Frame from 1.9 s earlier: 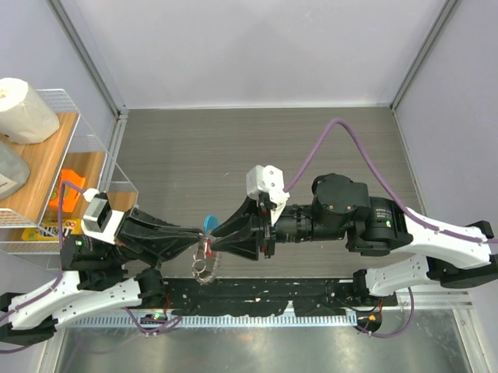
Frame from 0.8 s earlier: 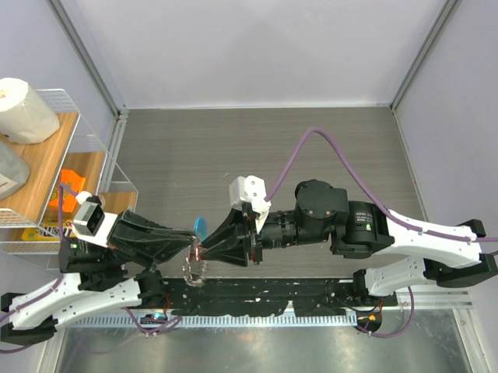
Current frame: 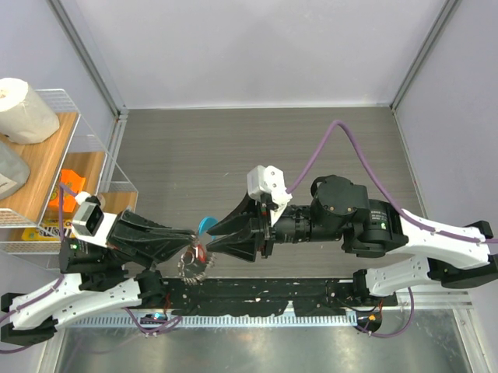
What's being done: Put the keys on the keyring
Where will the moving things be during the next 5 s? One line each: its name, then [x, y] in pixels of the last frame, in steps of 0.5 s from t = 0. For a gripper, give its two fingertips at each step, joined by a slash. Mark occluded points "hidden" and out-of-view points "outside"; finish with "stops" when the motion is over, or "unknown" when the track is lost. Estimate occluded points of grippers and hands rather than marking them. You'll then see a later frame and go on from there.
metal keyring holder with blue handle: [198, 252] [194, 252] [191, 252] [191, 252] [196, 253] [210, 264] [216, 269] [214, 269] [211, 269] [215, 268] [216, 267]
key with red tag: [202, 254] [197, 255] [196, 256] [195, 254] [200, 255] [215, 265] [221, 270] [219, 270] [217, 270] [220, 269] [220, 266]
robot's left gripper: [190, 234]/[190, 234] [185, 234]/[185, 234] [184, 234]/[184, 234] [184, 234]/[184, 234] [187, 234]/[187, 234] [192, 237]/[187, 254] [207, 245]/[201, 262] [210, 251]/[207, 260] [210, 254]/[209, 257] [213, 256]/[213, 256] [214, 254]/[214, 254]
robot's right gripper: [207, 246]/[208, 232] [196, 245]/[197, 232] [191, 245]/[191, 234] [188, 244]/[189, 240] [191, 243]/[191, 242] [210, 256]/[210, 255] [216, 261]/[216, 259] [209, 258]/[210, 257] [211, 259]/[212, 258] [215, 259]/[215, 258] [223, 256]/[223, 244]

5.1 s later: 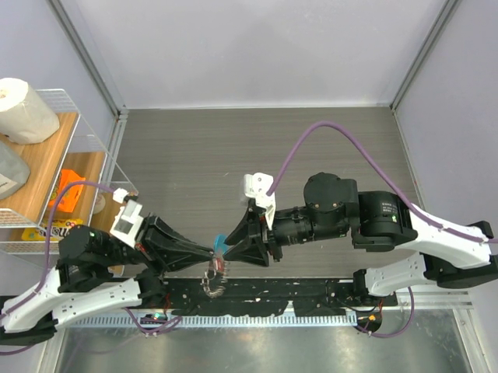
metal keyring holder with blue handle: [216, 267] [207, 262] [202, 259] [200, 259] [201, 259] [193, 259] [190, 256] [188, 253] [188, 252] [190, 252] [199, 258]
key with red tag: [219, 265] [210, 260] [206, 256] [206, 258] [202, 258] [193, 256] [193, 256] [192, 250] [192, 252] [194, 254] [204, 259]
robot's left gripper: [212, 253]/[212, 253] [199, 248]/[199, 248] [197, 244]/[197, 244] [193, 243]/[193, 243] [191, 243]/[191, 243] [186, 243]/[186, 243] [183, 239]/[183, 239] [181, 235]/[181, 235] [182, 235]/[182, 235] [180, 235]/[180, 235] [191, 234]/[189, 242]
robot's right gripper: [224, 256]/[225, 243] [217, 259]/[217, 247] [211, 254]/[211, 244] [204, 251]/[205, 245] [200, 249]/[200, 248] [195, 255]/[195, 251] [203, 252]/[203, 241] [192, 253]/[193, 241] [187, 249]/[188, 238] [185, 242]/[185, 240] [201, 252]/[201, 251]

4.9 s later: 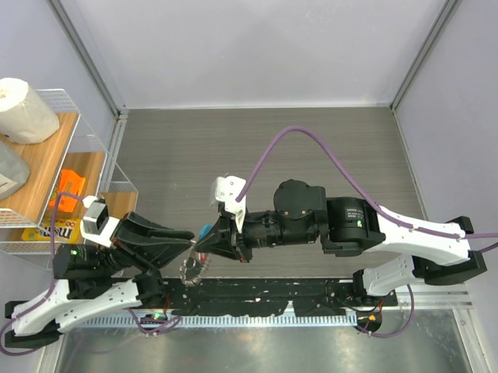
metal keyring holder with blue handle: [198, 256] [206, 267] [213, 273] [210, 273] [212, 271] [206, 271] [191, 268] [186, 262] [183, 263] [176, 265] [186, 263]
key with red tag: [202, 257] [212, 268] [220, 276] [217, 274] [215, 271] [209, 268] [195, 262] [189, 258] [188, 260] [183, 262] [183, 255]
robot's left gripper: [191, 234]/[189, 239] [193, 245]/[189, 260] [209, 258]/[205, 270] [209, 261]/[206, 270] [210, 266]/[210, 266] [198, 258]/[198, 258] [182, 255]/[182, 255] [174, 247]/[174, 247] stops
robot's right gripper: [197, 247]/[197, 246] [214, 266]/[214, 265] [214, 265]/[214, 264] [212, 266]/[212, 265] [213, 269]/[213, 268] [220, 264]/[219, 247] [205, 261]/[204, 244] [193, 258]/[192, 245] [185, 255]/[185, 247] [182, 254]/[182, 253] [185, 267]/[185, 250]

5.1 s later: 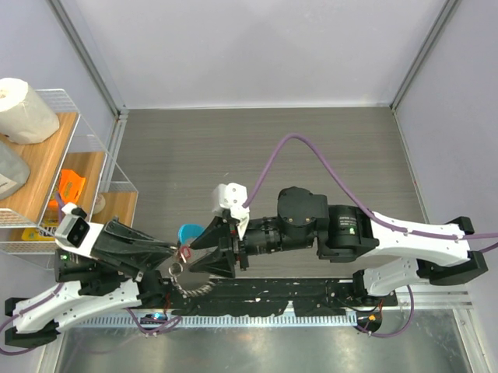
metal keyring holder with blue handle: [192, 261] [214, 231] [231, 218] [251, 200] [301, 166] [284, 180] [261, 204] [254, 214] stops
key with red tag: [185, 253] [216, 225] [240, 212] hidden hidden hidden hidden hidden [267, 204] [268, 204] hidden
robot's left gripper: [171, 247]/[171, 247] [196, 219]/[196, 219] [235, 199]/[235, 199] [254, 184]/[254, 184] [305, 144]/[305, 144] [300, 156]/[300, 156] [279, 194]/[279, 194] [272, 194]/[287, 199] [265, 182]/[281, 194] [216, 190]/[239, 204] unknown
robot's right gripper: [190, 267]/[191, 246] [241, 229]/[260, 197] [264, 235]/[289, 213] [270, 250]/[293, 231] [280, 254]/[304, 238] [282, 256]/[306, 241] [280, 259]/[303, 243] [277, 253]/[302, 238] [279, 234]/[307, 221] [282, 212]/[313, 203] unknown

